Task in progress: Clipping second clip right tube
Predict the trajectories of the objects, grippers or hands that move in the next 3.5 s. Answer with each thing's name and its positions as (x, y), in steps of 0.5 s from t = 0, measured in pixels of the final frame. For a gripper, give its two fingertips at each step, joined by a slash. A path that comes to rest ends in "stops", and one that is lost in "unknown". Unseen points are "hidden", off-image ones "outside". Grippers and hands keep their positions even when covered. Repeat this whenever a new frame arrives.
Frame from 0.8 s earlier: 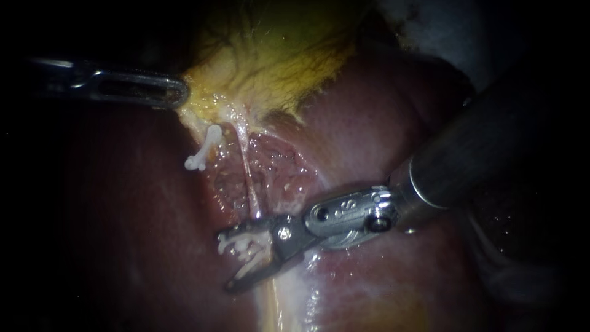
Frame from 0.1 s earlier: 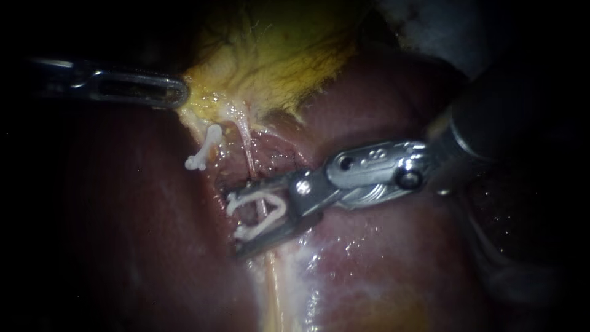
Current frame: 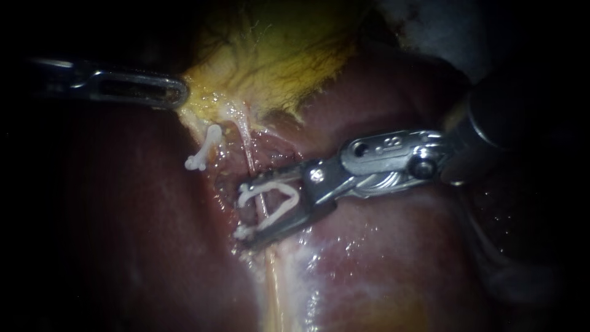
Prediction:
white surgical clip: (268, 206) (299, 191) (279, 194) (262, 194) (252, 203) (245, 207) (240, 207) (235, 207)
thin pinkish tube: (264, 217) (264, 217) (264, 217) (263, 217) (259, 218) (254, 219) stops
right gripper: (241, 185)/(243, 248) (275, 174)/(276, 223) (252, 182)/(257, 221) (231, 186)/(241, 216) (219, 196)/(228, 228) (212, 202)/(220, 230) (205, 206)/(211, 226) (197, 210)/(201, 222)

